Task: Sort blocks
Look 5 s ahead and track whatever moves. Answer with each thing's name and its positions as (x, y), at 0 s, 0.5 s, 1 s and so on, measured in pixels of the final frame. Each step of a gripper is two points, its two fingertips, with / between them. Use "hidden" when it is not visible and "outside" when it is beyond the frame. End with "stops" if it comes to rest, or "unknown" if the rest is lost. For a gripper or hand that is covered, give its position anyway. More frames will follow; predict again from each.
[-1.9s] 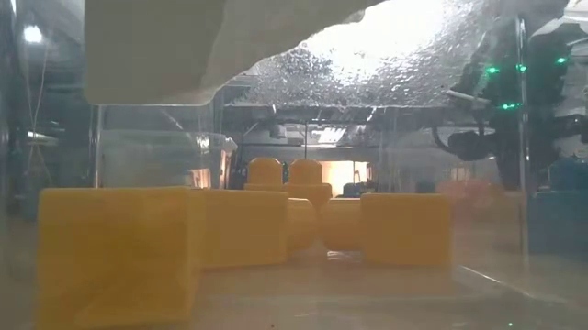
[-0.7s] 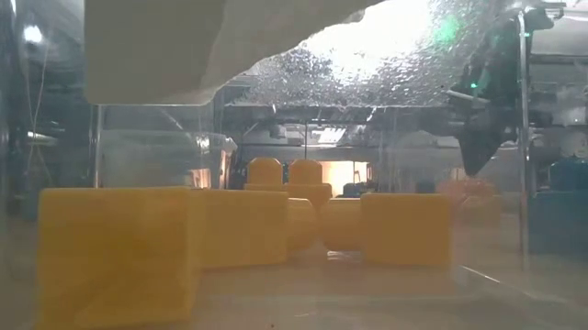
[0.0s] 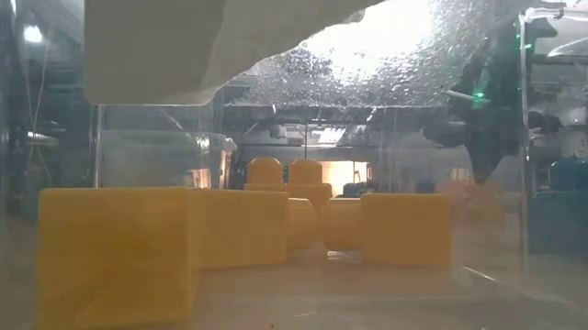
clear plastic bin: (308, 170) (308, 170) (308, 170) (307, 170) (306, 170) (285, 164) (271, 160) stops
yellow block: (483, 209) (501, 171) hidden hidden hidden hidden hidden hidden hidden (450, 262) (450, 262)
left gripper: outside outside outside outside outside outside outside outside outside (234, 69)/(271, 64) (252, 101)/(284, 104)
right gripper: (477, 185)/(485, 183) (480, 161)/(514, 156) (482, 96)/(518, 95) (471, 113)/(501, 118) (456, 152)/(479, 163) (503, 155)/(527, 160) outside outside outside outside outside

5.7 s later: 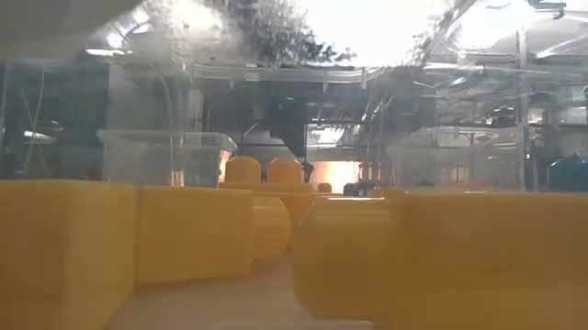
left gripper: (276, 147)/(301, 160) (246, 139)/(294, 145) (255, 140)/(308, 150) (259, 160)/(304, 168) (260, 179)/(297, 182) (262, 186)/(295, 187) (254, 173)/(294, 173) (227, 82)/(265, 82) (233, 63)/(268, 63) (249, 68)/(282, 68) (261, 114)/(291, 114)

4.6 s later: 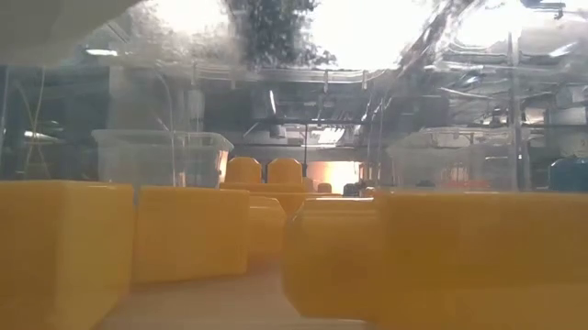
yellow two-stud block: (296, 196) (299, 196) (302, 196) (303, 196) (304, 196) (304, 196) (306, 183) (290, 116) (273, 50) (308, 122) (336, 189)
left gripper: (253, 69)/(285, 69) (263, 125)/(292, 125) (274, 181)/(300, 181) (277, 192)/(302, 192) (277, 192)/(303, 192) (279, 192)/(303, 192) (279, 179)/(308, 179) (256, 110)/(308, 110) (234, 41)/(308, 41) (239, 30)/(302, 30) (212, 47)/(268, 47)

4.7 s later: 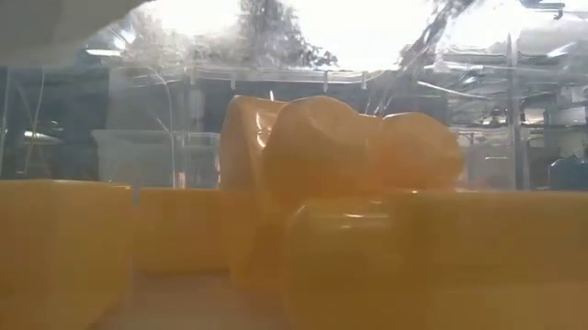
yellow two-stud block: hidden hidden hidden hidden hidden hidden hidden hidden (322, 46) (286, 29) (285, 133)
left gripper: (248, 41)/(299, 41) (188, 50)/(248, 50) (152, 49)/(198, 39) (146, 80)/(188, 74) (138, 117)/(175, 117) (138, 133)/(175, 133) (138, 133)/(175, 133) (156, 60)/(198, 55) (161, 50)/(198, 41) outside outside
right gripper: outside outside (303, 92)/(352, 89) (303, 146)/(347, 146) (304, 172)/(343, 172) (308, 188)/(340, 188) (311, 192)/(333, 192) (317, 147)/(345, 147) (308, 44)/(345, 44) (274, 0)/(308, 0) outside

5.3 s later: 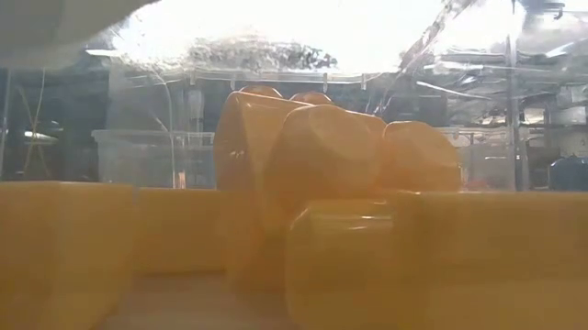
left gripper: outside outside (55, 147)/(92, 147) (53, 157)/(89, 157) (51, 165)/(87, 165) (51, 165)/(87, 165) outside outside outside outside outside
right gripper: outside (432, 151)/(455, 156) (427, 160)/(455, 160) (412, 168)/(442, 168) (395, 169)/(428, 169) (366, 144)/(403, 144) (312, 128)/(352, 128) (262, 128)/(303, 128) (259, 85)/(300, 85) (305, 76)/(342, 76) (400, 99)/(432, 96)

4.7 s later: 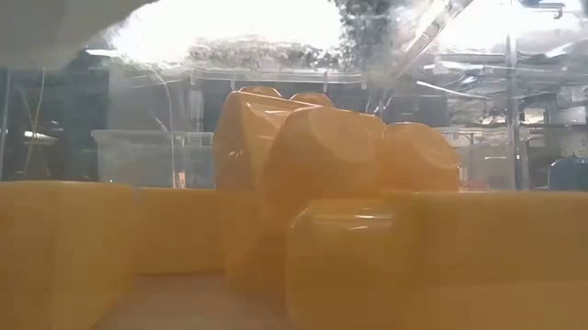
left gripper: outside outside outside (64, 174)/(96, 170) (74, 175)/(110, 169) (91, 177)/(133, 167) (108, 178)/(156, 166) (101, 168)/(148, 155) (78, 149)/(119, 138) (64, 138)/(101, 128) outside
right gripper: (354, 92)/(386, 92) (430, 103)/(462, 99) (444, 100)/(476, 99) (442, 94)/(474, 97) (441, 92)/(473, 96) (441, 92)/(473, 96) (441, 92)/(473, 96) (441, 92)/(473, 96) (441, 92)/(473, 96) (440, 89)/(472, 93) (438, 83)/(470, 85)

